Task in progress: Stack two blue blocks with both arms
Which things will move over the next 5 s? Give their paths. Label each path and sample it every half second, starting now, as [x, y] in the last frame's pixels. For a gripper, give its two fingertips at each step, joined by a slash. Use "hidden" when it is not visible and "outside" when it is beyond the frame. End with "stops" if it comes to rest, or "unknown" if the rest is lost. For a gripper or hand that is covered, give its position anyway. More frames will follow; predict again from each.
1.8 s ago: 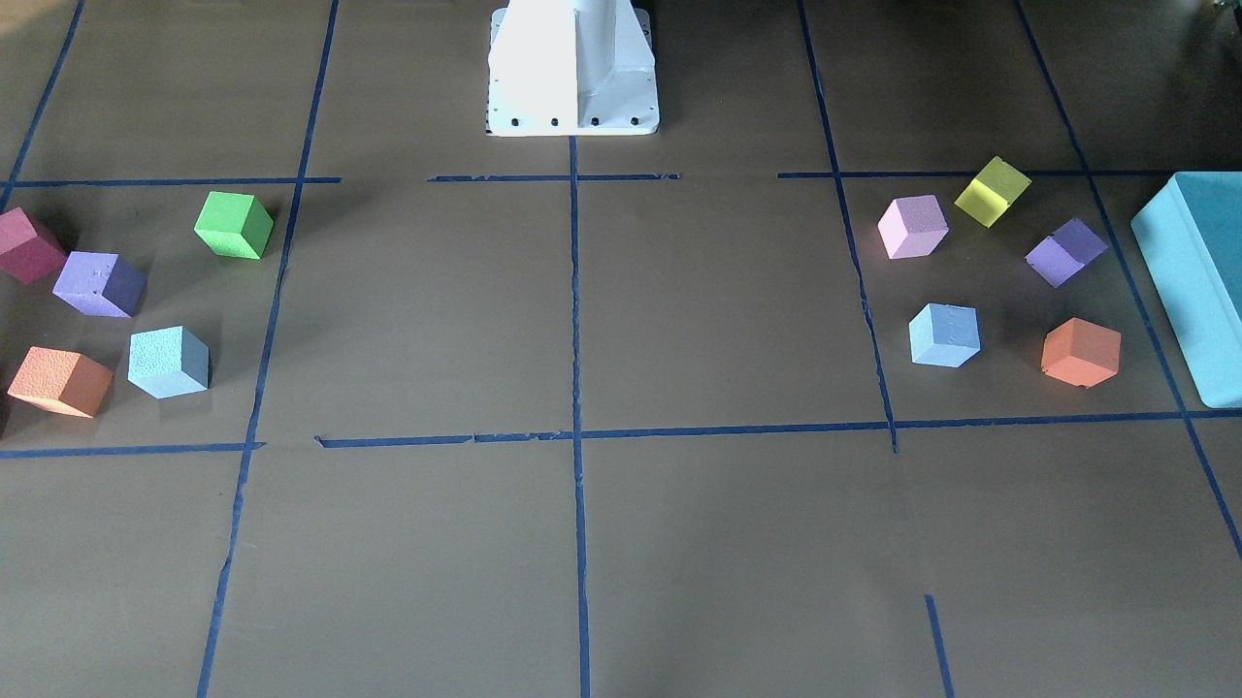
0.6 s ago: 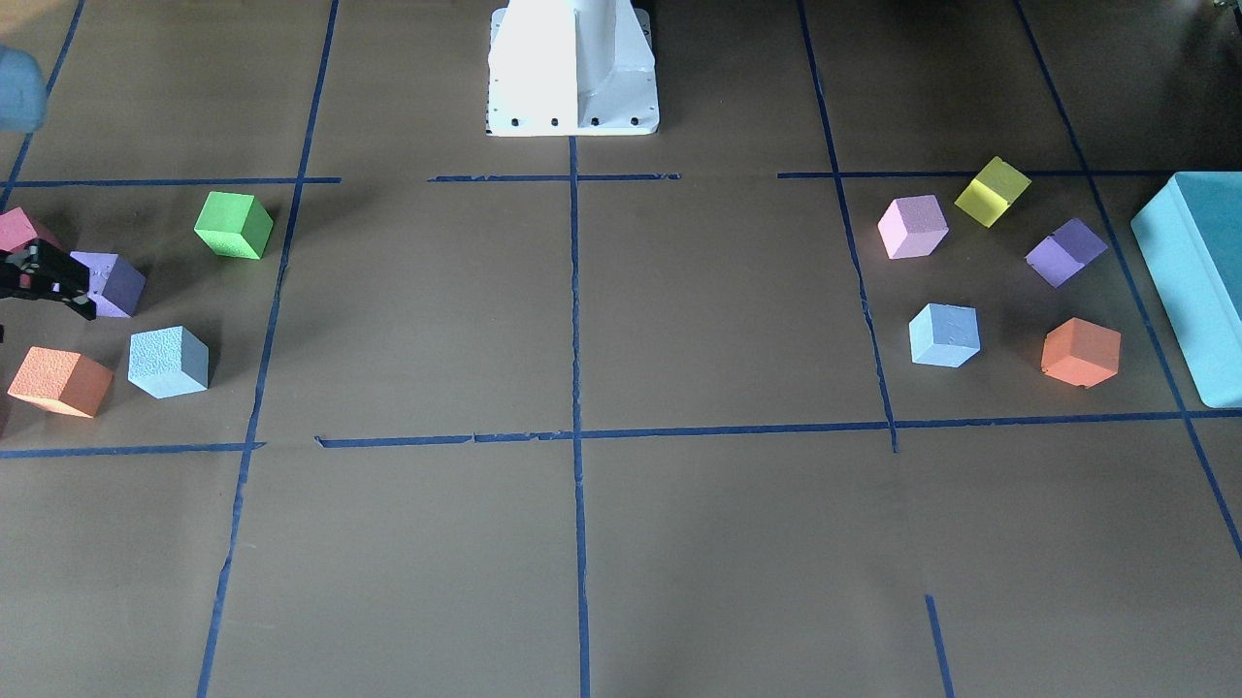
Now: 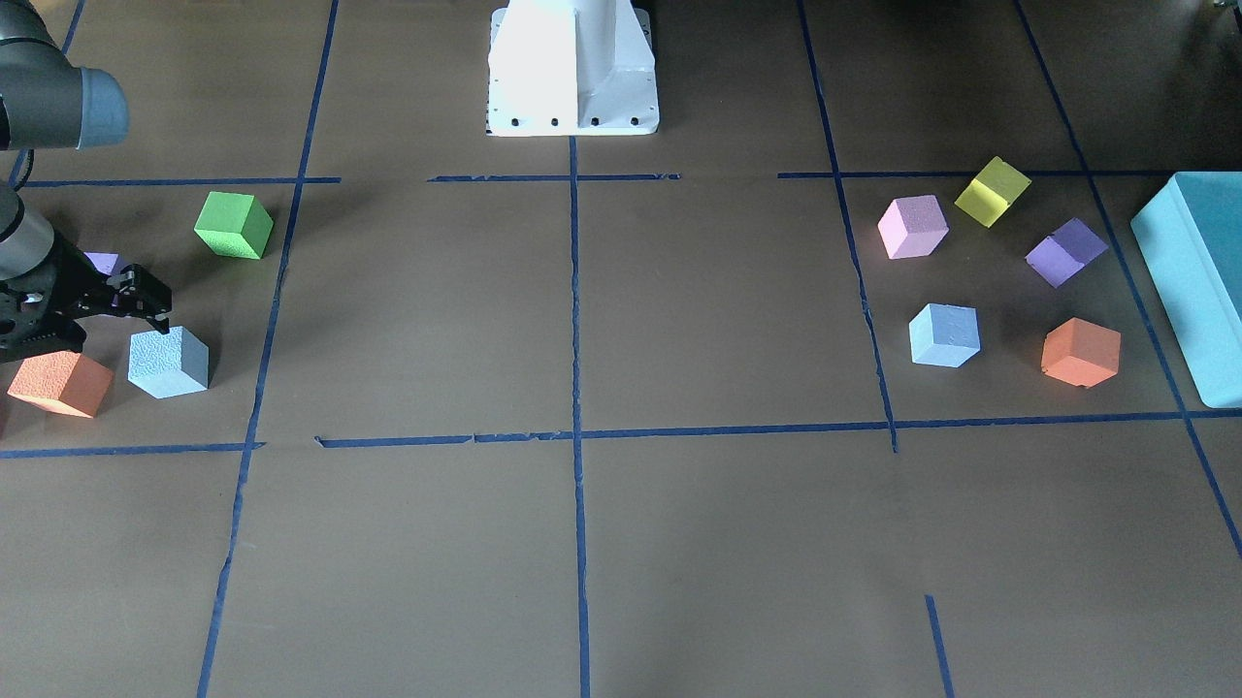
light blue block: [169, 363] [169, 363] [169, 363] [188, 364] [276, 368] [386, 365] [515, 355] [574, 348] stops
robot's left gripper: outside outside outside outside outside outside outside outside outside outside outside/[1213, 218]
robot's right gripper: [164, 329]/[83, 346] [179, 330]/[101, 346] [191, 339]/[114, 356] [207, 352]/[138, 369] [249, 362]/[204, 372] [471, 367]/[426, 366] [580, 359]/[537, 356] [608, 342]/[553, 341] [609, 347]/[536, 348] [372, 379]/[283, 394] outside

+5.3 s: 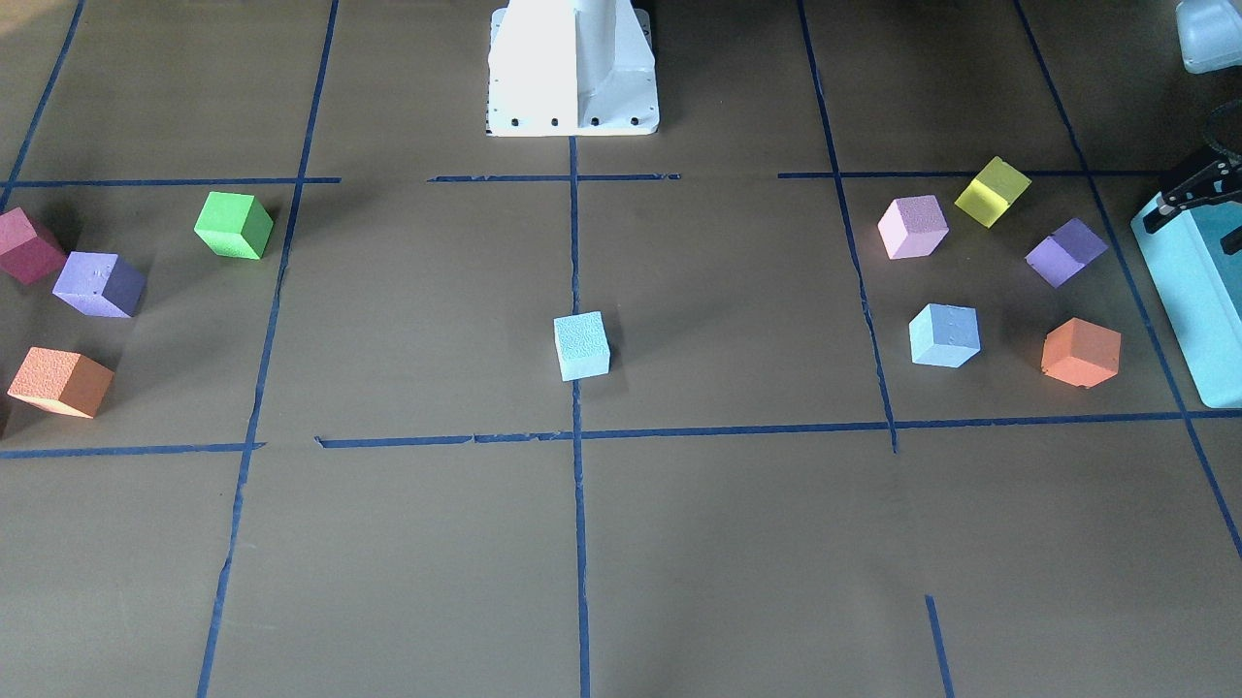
light blue block: [943, 335] [943, 335] [943, 335] [942, 336] [935, 337] [902, 340] [788, 337] [605, 324] [591, 321] stops
robot's left gripper: [1220, 250]/[1148, 229] [1089, 279]/[1022, 264] [1023, 317]/[955, 306] [981, 326]/[916, 316] [958, 340]/[896, 330] [927, 344]/[886, 337] [801, 338]/[756, 337] [622, 322]/[576, 330] [599, 319]/[555, 328] [603, 321]/[557, 327] [622, 312]/[549, 321]

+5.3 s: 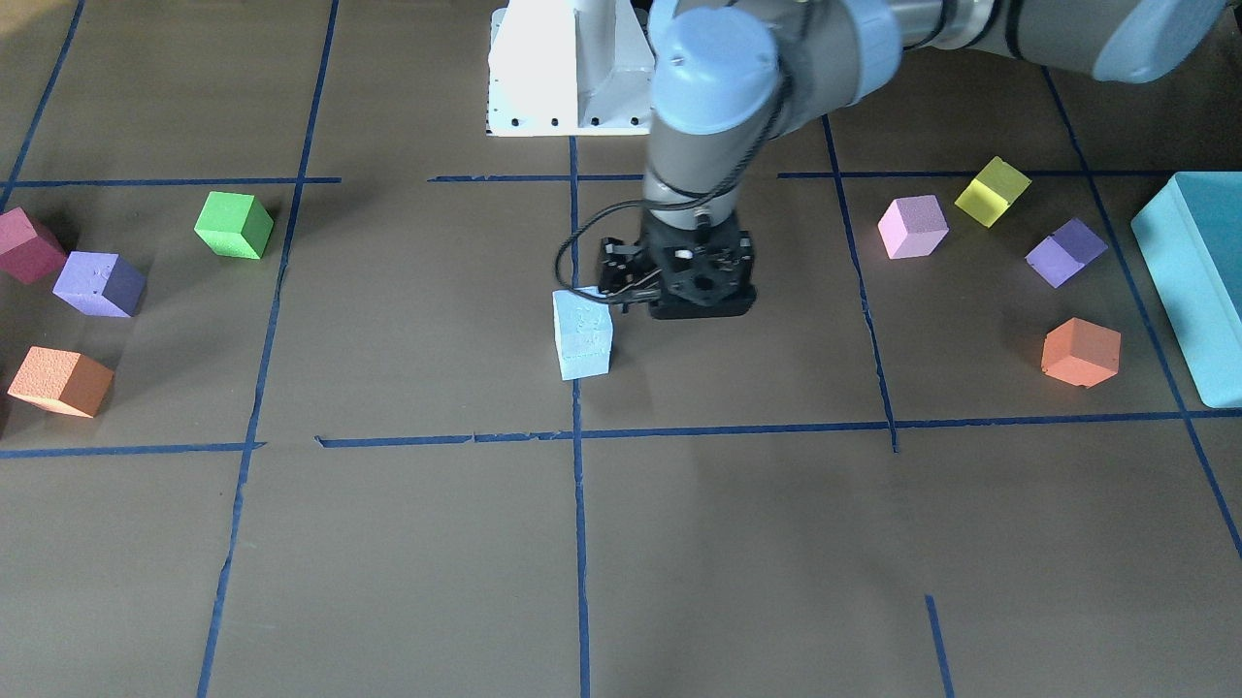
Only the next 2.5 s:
robot's left gripper: [702, 303]/[623, 306] [1026, 324]/[938, 311] outside/[1201, 274] outside outside/[1231, 216] outside/[1229, 209]

